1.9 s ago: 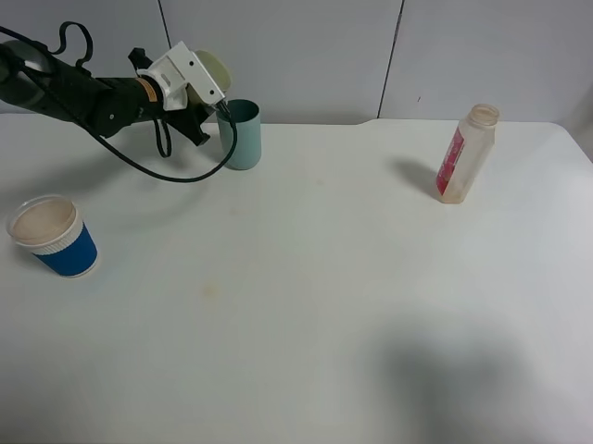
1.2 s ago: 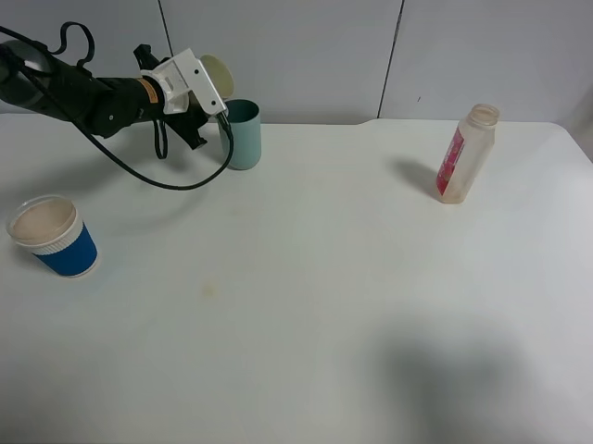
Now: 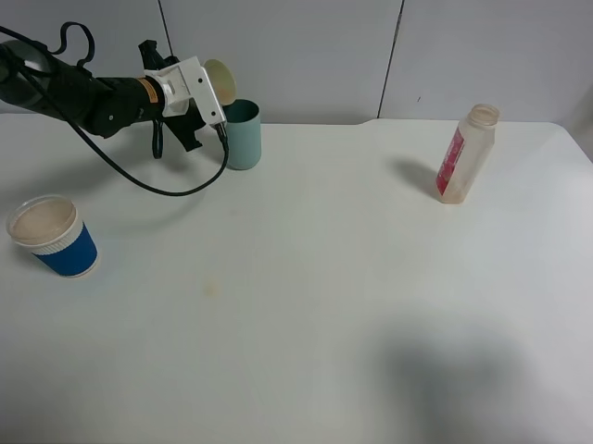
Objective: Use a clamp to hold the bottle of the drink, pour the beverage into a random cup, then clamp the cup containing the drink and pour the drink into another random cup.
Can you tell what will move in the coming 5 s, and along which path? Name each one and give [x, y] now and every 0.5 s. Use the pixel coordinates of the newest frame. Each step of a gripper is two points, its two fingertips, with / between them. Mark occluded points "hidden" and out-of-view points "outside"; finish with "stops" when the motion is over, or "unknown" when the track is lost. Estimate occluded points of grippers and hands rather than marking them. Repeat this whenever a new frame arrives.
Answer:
pale green cup: [196, 92] [196, 92] [196, 92] [196, 92] [193, 92] [180, 91] [179, 86] [186, 84] [197, 85] stops
black robot gripper: [203, 121]/[180, 65] [201, 122]/[182, 64] [200, 123]/[183, 63] [200, 123]/[184, 63] [195, 123]/[184, 63] [182, 123]/[171, 63] [181, 118]/[169, 57] [188, 116]/[177, 55] [198, 118]/[190, 57] [197, 119]/[191, 58] [195, 122]/[193, 61]

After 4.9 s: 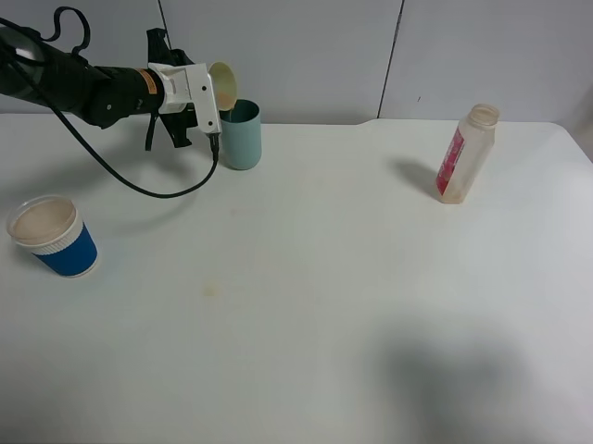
pale green cup: [197, 88] [197, 88] [197, 72] [195, 67] [195, 68] [196, 69] [196, 69] [195, 59] [197, 51] [209, 53] [213, 55]
black robot gripper: [196, 122]/[193, 61] [195, 122]/[194, 60] [194, 108]/[191, 46] [192, 103]/[190, 41] [191, 104]/[192, 43] [189, 105]/[194, 46] [188, 104]/[196, 46] [186, 95]/[195, 36] [187, 87]/[197, 27] [196, 89]/[209, 29] [198, 90]/[214, 30]

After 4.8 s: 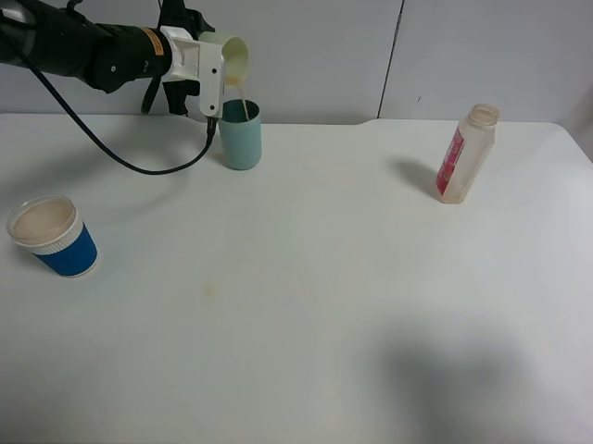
pale green cup: [213, 55] [214, 56] [212, 52] [204, 43] [184, 41] [144, 55] [128, 73] [130, 88] [138, 105] [165, 129] [192, 152]
black robot gripper: [198, 90]/[213, 30] [197, 90]/[215, 31] [197, 86]/[213, 25] [203, 77]/[199, 15] [194, 69]/[163, 23] [164, 80]/[122, 53] [154, 96]/[107, 78] [157, 108]/[110, 96] [167, 123]/[119, 115] [193, 145]/[145, 138] [220, 168]/[172, 161]

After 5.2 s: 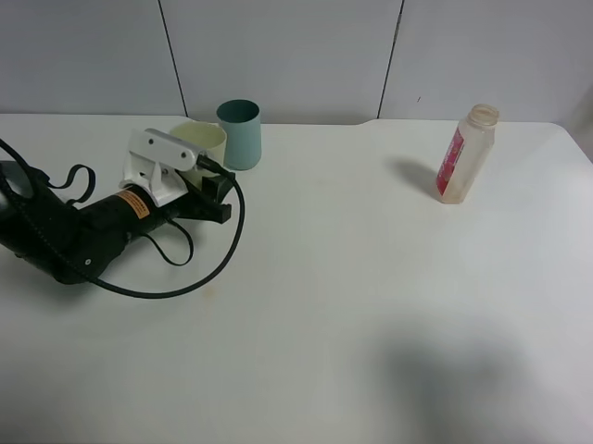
pale green cup: [203, 161] [203, 183] [212, 168] [214, 173] [218, 166] [217, 167] [212, 176] stops
black robot gripper: [231, 177]/[183, 170] [230, 200]/[183, 193] [241, 182]/[192, 178] [244, 186]/[194, 181] [248, 177]/[198, 174] [247, 178]/[196, 176] [248, 192]/[185, 188] [238, 172]/[176, 170] [216, 133]/[160, 134] [174, 68]/[132, 70] [148, 30]/[116, 32]

